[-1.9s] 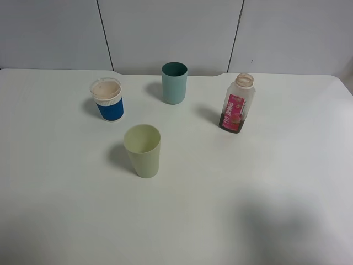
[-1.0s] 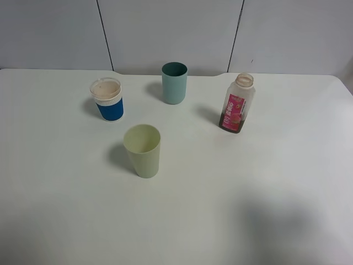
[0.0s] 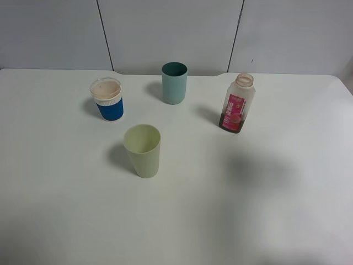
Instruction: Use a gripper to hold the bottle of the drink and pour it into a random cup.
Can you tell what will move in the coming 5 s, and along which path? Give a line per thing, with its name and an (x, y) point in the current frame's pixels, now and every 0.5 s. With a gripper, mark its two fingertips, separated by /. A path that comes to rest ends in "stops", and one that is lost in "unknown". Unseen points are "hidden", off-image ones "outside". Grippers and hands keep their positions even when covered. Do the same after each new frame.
black robot gripper: outside (320, 111)/(321, 105) (281, 115)/(283, 109) (258, 117)/(261, 112) (237, 123)/(249, 114) (231, 121)/(250, 105) (229, 120)/(251, 99) (225, 122)/(247, 100) (223, 115)/(246, 93) (222, 114)/(245, 91) (227, 109)/(244, 94)

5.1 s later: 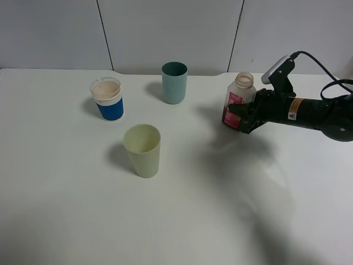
clear drink bottle with pink label: (239, 103) (240, 102) (227, 90) (208, 81) (187, 80) (172, 79) (165, 74) (158, 79) (155, 83) (155, 85) (155, 86)
black robot gripper: (228, 107)/(243, 95) (229, 106)/(244, 95) (216, 95)/(232, 84) (199, 86)/(215, 75) (179, 87)/(193, 73) (165, 88)/(177, 72) (157, 86)/(167, 66) (157, 90)/(157, 70) (158, 93)/(151, 73) (159, 94)/(149, 76) (161, 95)/(148, 78)

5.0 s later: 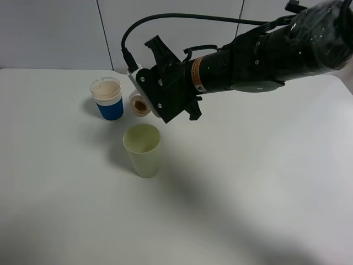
clear drink bottle with pink label: (155, 86) (152, 89) (152, 90) (149, 91) (148, 92) (148, 92) (148, 92) (147, 91) (147, 90) (146, 89) (145, 85)
black robot gripper: (161, 95)/(148, 78) (158, 97)/(144, 81) (159, 97)/(143, 82) (157, 97)/(139, 84) (157, 97)/(136, 85) (157, 96)/(135, 86) (157, 96)/(134, 86) (157, 95)/(133, 86) (157, 94)/(133, 85) (156, 92)/(132, 84) (155, 88)/(130, 81)

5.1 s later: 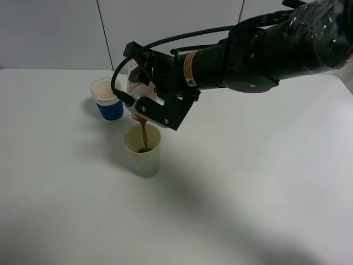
clear drink bottle with pink label: (144, 84) (140, 83) (139, 83) (139, 83) (142, 81) (143, 78) (148, 63) (183, 41) (212, 58) (230, 84) (225, 101)
black robot gripper: (154, 87)/(129, 79) (151, 85)/(125, 80) (151, 84)/(125, 81) (151, 85)/(126, 80) (147, 91)/(136, 72) (139, 91)/(145, 68) (141, 75)/(157, 57) (170, 47)/(189, 37) (199, 63)/(217, 54) (217, 87)/(235, 80) (213, 103)/(232, 97)

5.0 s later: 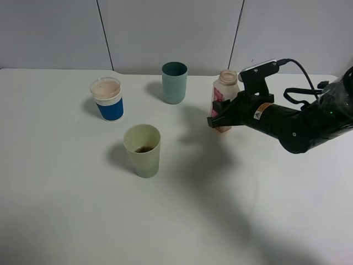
black robot gripper: (213, 104)/(232, 99) (212, 107)/(231, 101) (211, 107)/(233, 100) (204, 109)/(239, 98) (216, 83)/(258, 66) (233, 50)/(279, 27) outside outside outside outside outside

